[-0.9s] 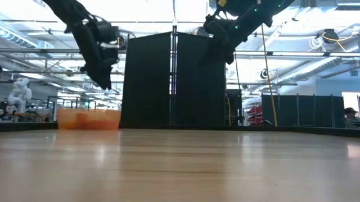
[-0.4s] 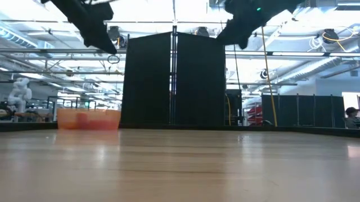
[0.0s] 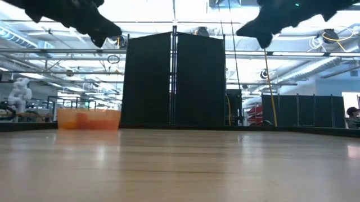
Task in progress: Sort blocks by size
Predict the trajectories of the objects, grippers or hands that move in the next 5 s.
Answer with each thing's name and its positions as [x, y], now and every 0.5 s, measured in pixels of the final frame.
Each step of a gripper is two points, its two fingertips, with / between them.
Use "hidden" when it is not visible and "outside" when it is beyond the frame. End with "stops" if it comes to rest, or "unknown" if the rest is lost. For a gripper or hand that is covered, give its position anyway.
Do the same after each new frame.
robot's left gripper: [121, 34]/[120, 32] [122, 37]/[120, 35] [120, 35]/[118, 33] [100, 23]/[98, 20] [95, 42]/[93, 40] [91, 42]/[89, 40] [95, 46]/[93, 43] [94, 57]/[92, 55] stops
robot's right gripper: [234, 33]/[234, 33] [245, 29]/[245, 29] [251, 38]/[251, 38] [262, 27]/[262, 27] [268, 31]/[268, 31] [280, 31]/[280, 31] [282, 42]/[282, 42] [281, 45]/[281, 45] [280, 46]/[280, 46] [282, 55]/[282, 55] [283, 57]/[283, 57]

